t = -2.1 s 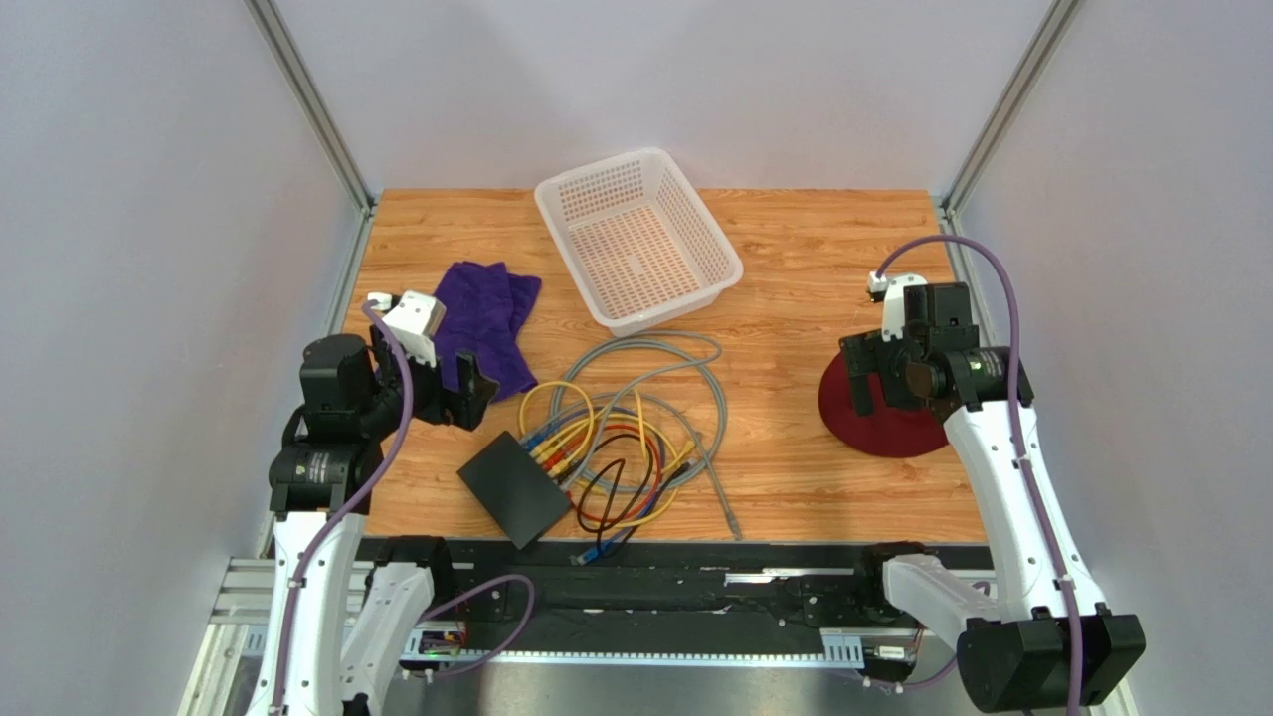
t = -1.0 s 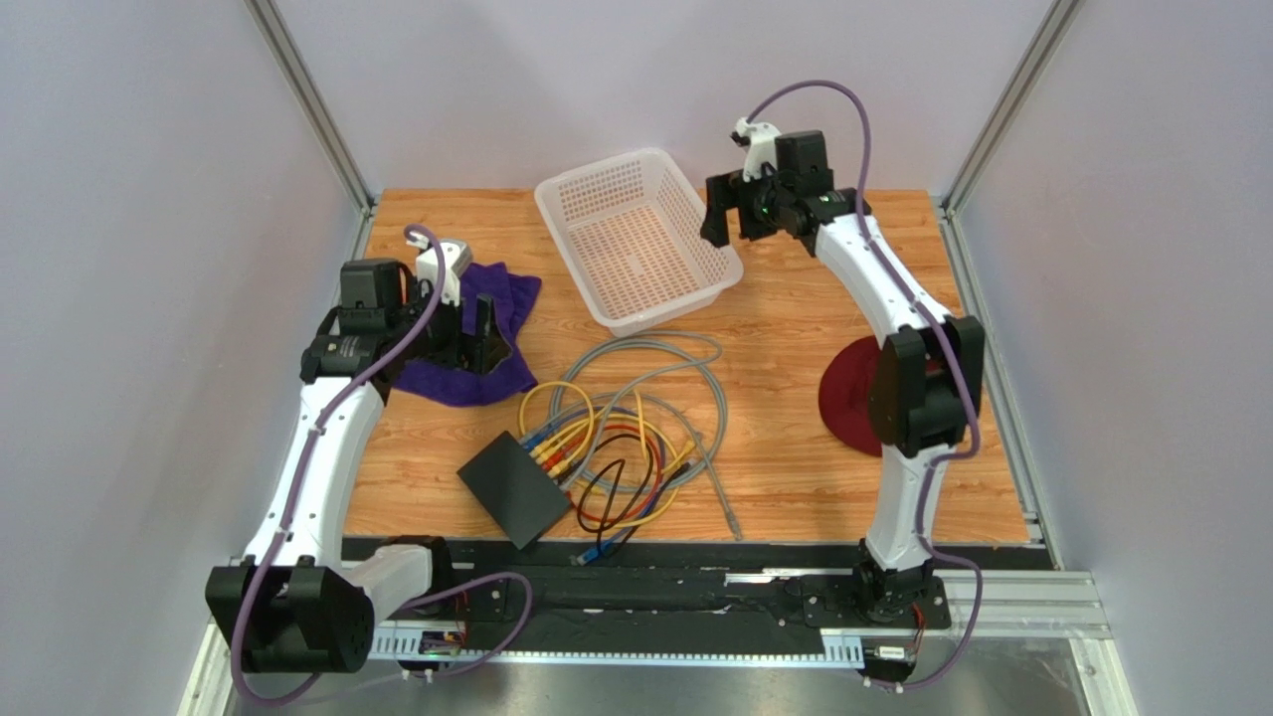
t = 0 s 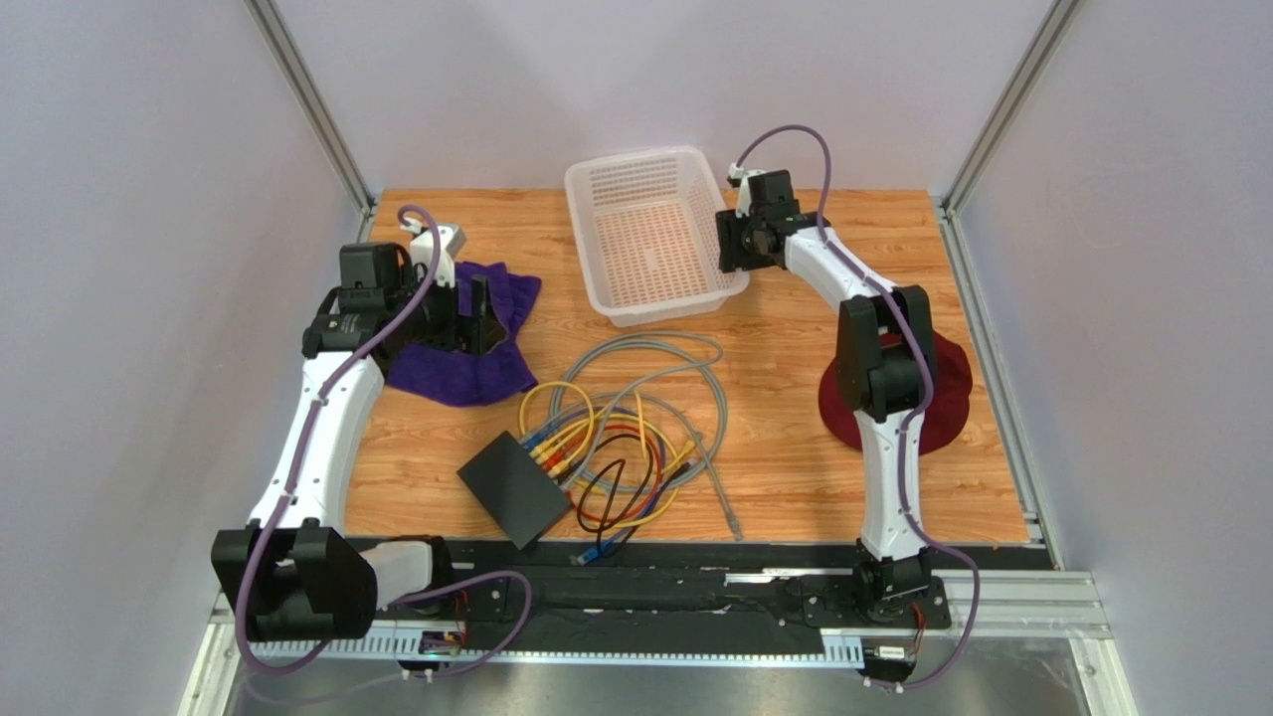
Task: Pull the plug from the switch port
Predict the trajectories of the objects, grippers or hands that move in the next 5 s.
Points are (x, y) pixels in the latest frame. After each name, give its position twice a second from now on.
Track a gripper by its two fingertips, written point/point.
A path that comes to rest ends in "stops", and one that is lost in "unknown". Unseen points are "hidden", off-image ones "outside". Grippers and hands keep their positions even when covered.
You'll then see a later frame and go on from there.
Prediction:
white plastic basket: (654, 235) (758, 237) (837, 237) stops
purple cloth: (463, 338) (463, 338) (463, 338) (462, 339) (454, 343) (417, 362) (398, 367) stops
black network switch: (515, 487) (515, 487) (515, 487) (515, 487) (515, 487) (515, 487) (515, 487) (515, 487) (515, 487) (533, 475) (537, 469)
yellow network cables: (607, 452) (607, 452) (607, 452) (607, 452) (607, 452) (607, 452) (607, 452) (607, 452) (607, 452) (625, 441) (630, 438)
red network cable: (609, 469) (609, 469) (609, 469) (609, 469) (609, 469) (609, 469) (609, 469) (609, 469) (609, 469) (627, 459) (632, 456)
robot's left gripper: (460, 325)/(503, 332) (461, 319)/(503, 326) (464, 320)/(505, 326) (488, 310)/(488, 310) (467, 337)/(467, 337) (420, 342)/(434, 341) (427, 425)/(451, 457) (461, 473)/(461, 511) (497, 472)/(489, 508) (511, 457)/(507, 490) (531, 372)/(537, 399)
robot's right gripper: (727, 265)/(751, 262) (840, 265)/(862, 267) (870, 247)/(918, 254) (771, 256)/(821, 245) (759, 329)/(804, 314) (751, 332)/(795, 318) (729, 336)/(774, 314) (702, 342)/(742, 304) (708, 338)/(750, 304) (719, 333)/(764, 302) (727, 333)/(773, 303)

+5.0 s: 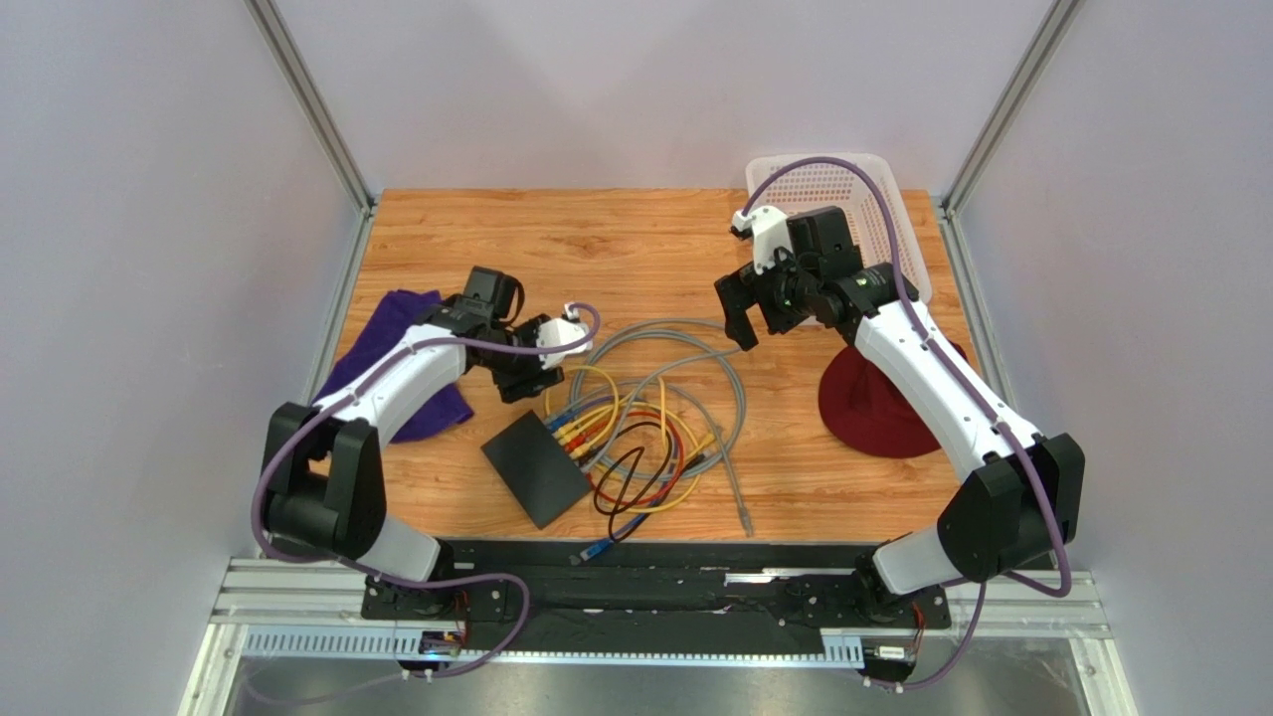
black network switch: (537, 469) (537, 469) (547, 458) (576, 403) (577, 402) (577, 402) (574, 400) stops
short grey network cable: (658, 408) (658, 408) (664, 404) (693, 371) (694, 370) (694, 370) (698, 380) (710, 412) stops
blue network cable: (621, 475) (621, 475) (626, 471) (648, 419) stops
long coiled grey cable: (662, 400) (662, 400) (670, 394) (697, 361) (698, 360) (698, 360) (700, 366) (706, 384) stops
yellow network cables: (631, 438) (631, 438) (638, 432) (664, 385) (664, 384) (664, 384) (664, 389) (662, 406) stops
red network cable: (633, 455) (633, 455) (642, 450) (670, 401) (670, 400) (670, 400) (667, 407) (656, 432) stops
black network cable: (640, 475) (640, 475) (648, 471) (674, 417) (674, 416) (674, 416) (671, 422) (660, 442) stops
robot's left gripper: (530, 366)/(537, 395) (505, 458)/(496, 500) (539, 450)/(521, 486) (557, 396)/(549, 426) (518, 326)/(540, 357) (516, 390)/(545, 389) (532, 391)/(557, 381) (536, 364)/(560, 355) (520, 338)/(549, 332) (517, 344)/(545, 340) (525, 367)/(549, 361)
robot's right gripper: (727, 333)/(773, 303) (724, 333)/(770, 304) (725, 331)/(771, 302) (728, 331)/(774, 302) (689, 301)/(730, 274) (640, 321)/(675, 303) (651, 369)/(686, 352) (641, 390)/(679, 371) (647, 332)/(682, 307) (610, 339)/(626, 322) (609, 357)/(622, 347)

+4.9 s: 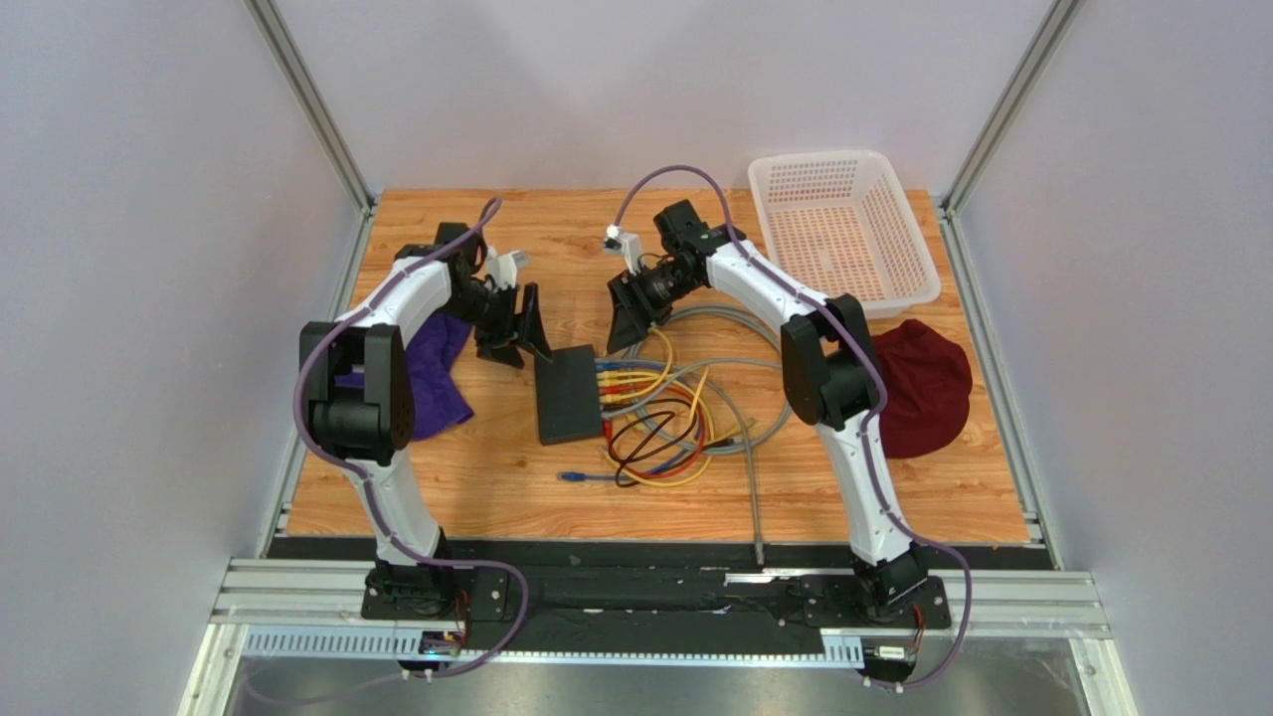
robot's left gripper: (524, 364)/(550, 357) (529, 380)/(552, 372) (537, 379)/(552, 374) stops
robot's right gripper: (610, 350)/(623, 338) (607, 359)/(620, 351) (601, 359)/(611, 354) (595, 351)/(604, 347) (591, 345)/(601, 340) (594, 358)/(604, 355) (603, 364)/(610, 362) stops

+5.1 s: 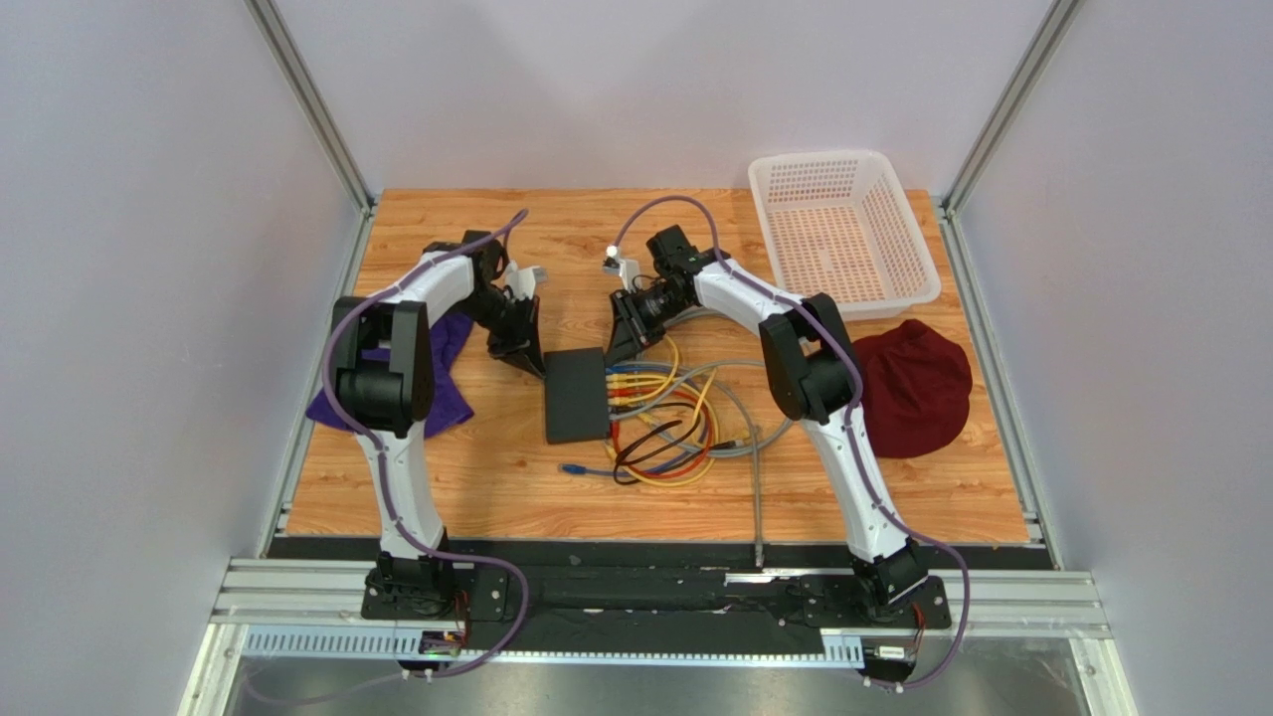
short grey network cable: (712, 414) (714, 414) (720, 416) (726, 418) (728, 420) (728, 420) (731, 417) (748, 384) (744, 276) (726, 206) (685, 208)
robot's left gripper: (546, 375)/(546, 375) (590, 382)/(590, 382) (588, 392)/(588, 392) (588, 389)/(588, 389) (587, 380)/(587, 380) (583, 375)/(583, 375) (578, 369)/(578, 369) (578, 369)/(578, 369) (578, 363)/(578, 363) (572, 352)/(572, 352) (559, 368)/(559, 368)
robot's right gripper: (611, 363)/(614, 362) (616, 362)/(619, 361) (629, 362)/(631, 360) (643, 348)/(645, 347) (664, 321)/(676, 310) (731, 356)/(742, 343) (736, 393)/(749, 374) (754, 348)/(754, 348) (752, 245)/(752, 245) (750, 163)/(750, 163) (711, 197)/(711, 196)

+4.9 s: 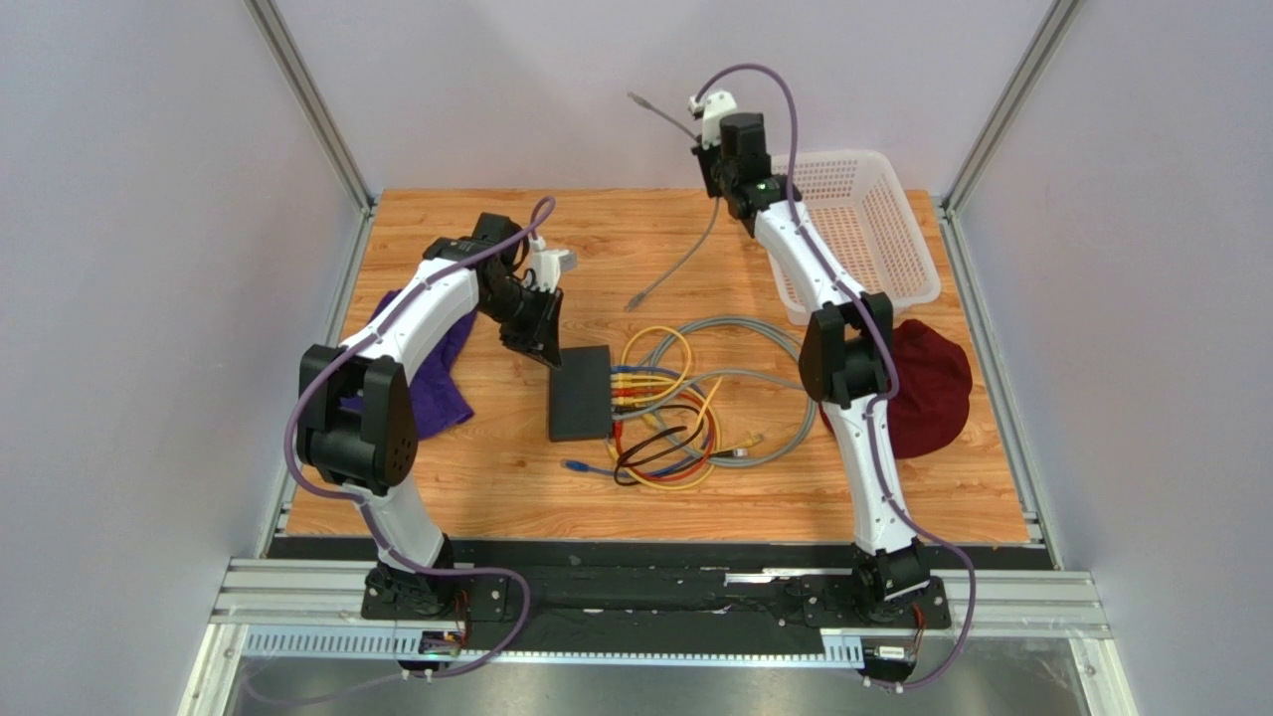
short grey network cable: (686, 201) (679, 258) stops
robot's left gripper: (560, 366)/(560, 366) (556, 361)/(570, 362) (535, 322)/(561, 322) (539, 348)/(559, 344) (546, 376)/(564, 372) (548, 381)/(566, 376) (552, 382)/(567, 378) (536, 364)/(560, 361) (573, 383)/(573, 383) stops
robot's right gripper: (717, 170)/(717, 170) (688, 230)/(722, 215) (632, 264)/(657, 246) (617, 329)/(630, 319) (603, 346)/(615, 340) (604, 361)/(617, 354) (610, 375)/(619, 370) stops

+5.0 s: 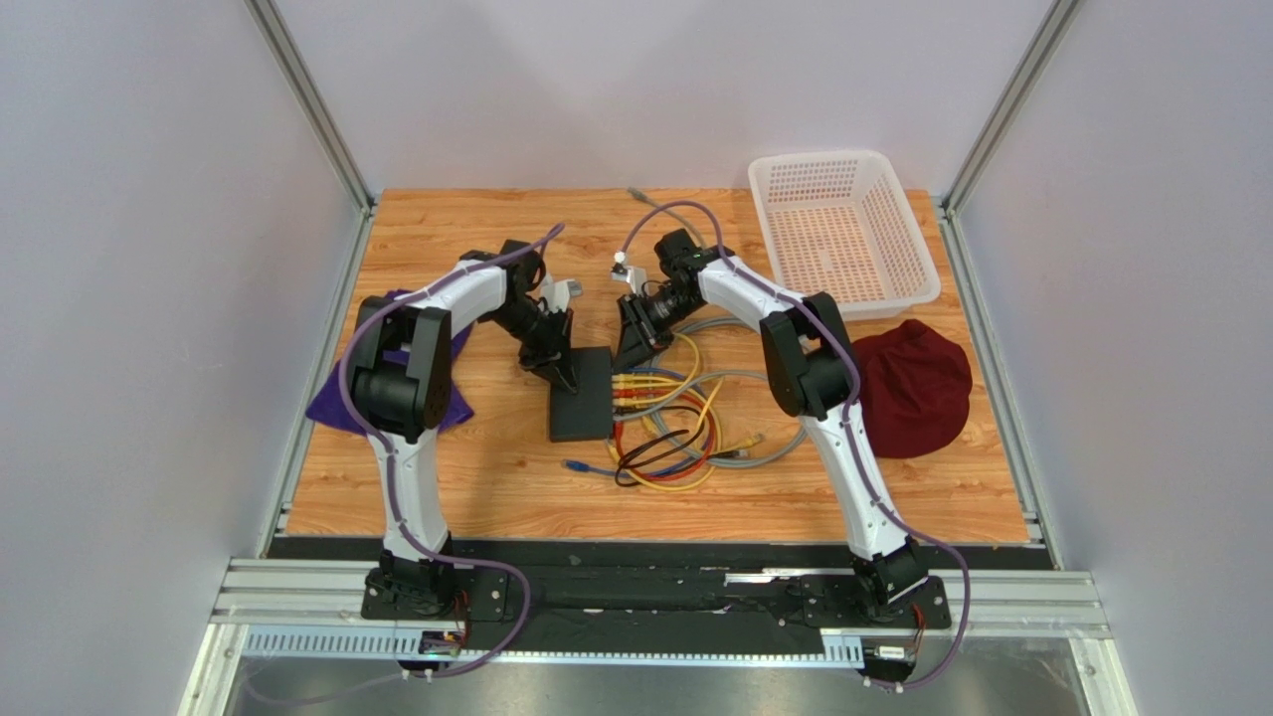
blue network cable: (646, 422) (646, 422) (646, 422) (650, 420) (652, 416) (652, 414) (652, 414) (652, 414) (654, 412) (685, 406) (713, 373)
yellow network cables: (672, 410) (672, 410) (672, 410) (672, 410) (672, 410) (672, 410) (672, 410) (672, 410) (672, 410) (678, 407) (690, 383)
red network cable: (666, 440) (666, 440) (666, 440) (666, 440) (666, 440) (666, 440) (666, 440) (666, 440) (666, 440) (673, 434) (689, 401)
black network cable: (666, 445) (666, 445) (666, 445) (666, 445) (666, 445) (666, 445) (666, 445) (666, 445) (666, 445) (672, 444) (687, 426)
robot's right gripper: (617, 371)/(622, 371) (618, 372)/(621, 371) (623, 369)/(626, 368) (629, 362)/(631, 361) (634, 351)/(643, 343) (693, 307)/(709, 296) (713, 375)/(728, 365) (708, 398)/(722, 386) (706, 392)/(716, 384) (729, 376)/(729, 376) (764, 299)/(764, 299)

